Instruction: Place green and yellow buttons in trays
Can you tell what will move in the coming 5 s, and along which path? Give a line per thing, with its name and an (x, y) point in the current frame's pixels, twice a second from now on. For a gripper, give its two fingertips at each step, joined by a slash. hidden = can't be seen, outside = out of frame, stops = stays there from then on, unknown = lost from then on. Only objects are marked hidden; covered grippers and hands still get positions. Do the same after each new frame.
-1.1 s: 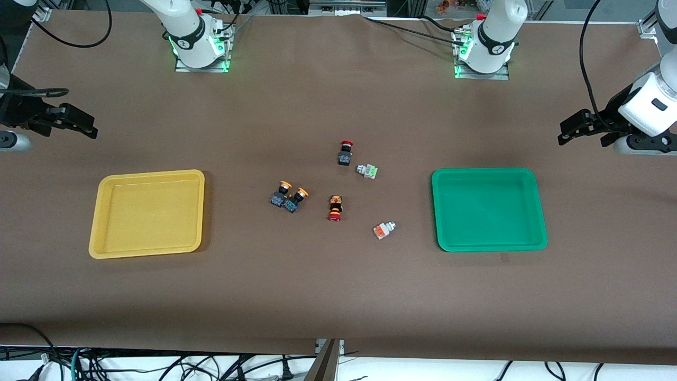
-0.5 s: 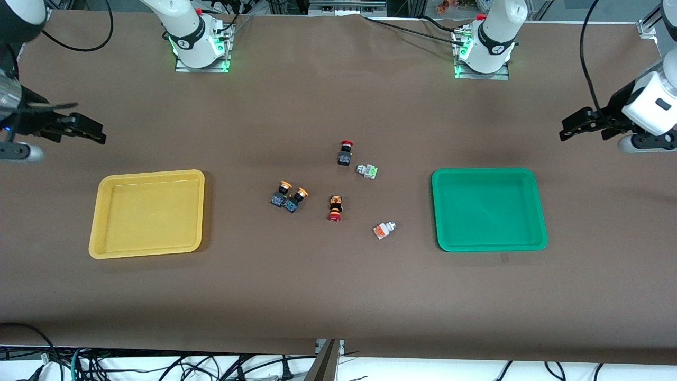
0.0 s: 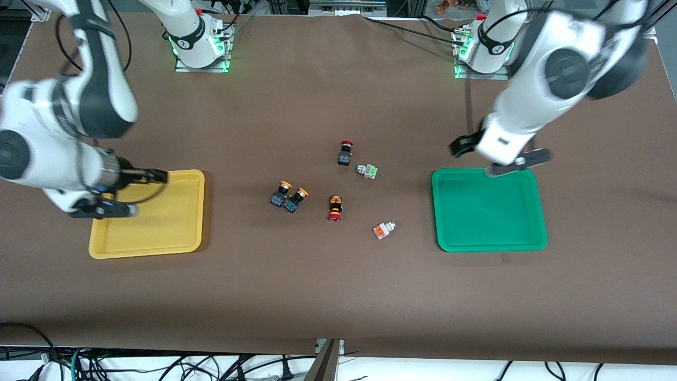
yellow-capped black button: (281, 194) (281, 194) (281, 194) (281, 194) (281, 194) (281, 194) (281, 194) (281, 194) (281, 194) (254, 196) (208, 200)
white and green button: (367, 170) (367, 170) (367, 170) hidden hidden hidden hidden (464, 208) stops
robot's left gripper: (458, 154)/(492, 144) (375, 173)/(396, 154) (363, 183)/(379, 163) (364, 177)/(373, 166) (368, 176)/(369, 175) (431, 195)/(431, 195) (448, 208)/(464, 203) (385, 219)/(413, 211) (371, 218)/(398, 227) (371, 219)/(394, 235) (377, 225)/(398, 241)
robot's right gripper: (129, 179)/(163, 180) (220, 189)/(249, 197) (251, 192)/(277, 203) (259, 194)/(284, 206) (261, 195)/(285, 207) (262, 197)/(286, 210) (256, 193)/(281, 205) (257, 192)/(282, 203) (259, 194)/(284, 205) (269, 200)/(280, 205) (213, 211)/(225, 213)

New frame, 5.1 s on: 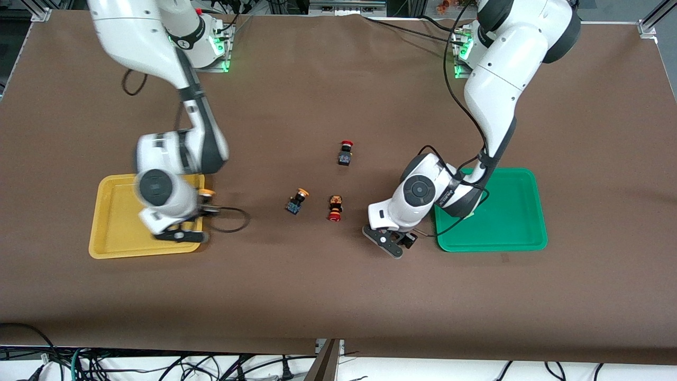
yellow-capped black button: (202, 200) (123, 205) (135, 208) hidden (135, 208) stops
yellow-capped black button: (296, 200) (296, 200) (296, 200) (296, 200) (296, 200) (282, 202) (244, 204) (212, 204) (179, 204) (166, 204) (166, 204)
white and orange button: hidden hidden (532, 231) (522, 218) (510, 213) stops
robot's left gripper: (379, 228)/(398, 242) (423, 252)/(423, 252) (525, 229)/(525, 229) (514, 215)/(517, 216) (516, 214)/(545, 222) (537, 185)/(576, 196) (558, 141)/(603, 146) (565, 147)/(607, 149) (568, 146)/(611, 148) (570, 150)/(613, 151) (573, 152)/(617, 153)
robot's right gripper: (196, 213)/(209, 214) (119, 216)/(133, 214) (142, 220)/(169, 217) (238, 208)/(265, 217) (276, 205)/(300, 217) (287, 209)/(300, 215) (206, 214)/(219, 216) (157, 210)/(174, 210) (139, 208)/(171, 207) (93, 174)/(129, 171) (42, 128)/(84, 124)

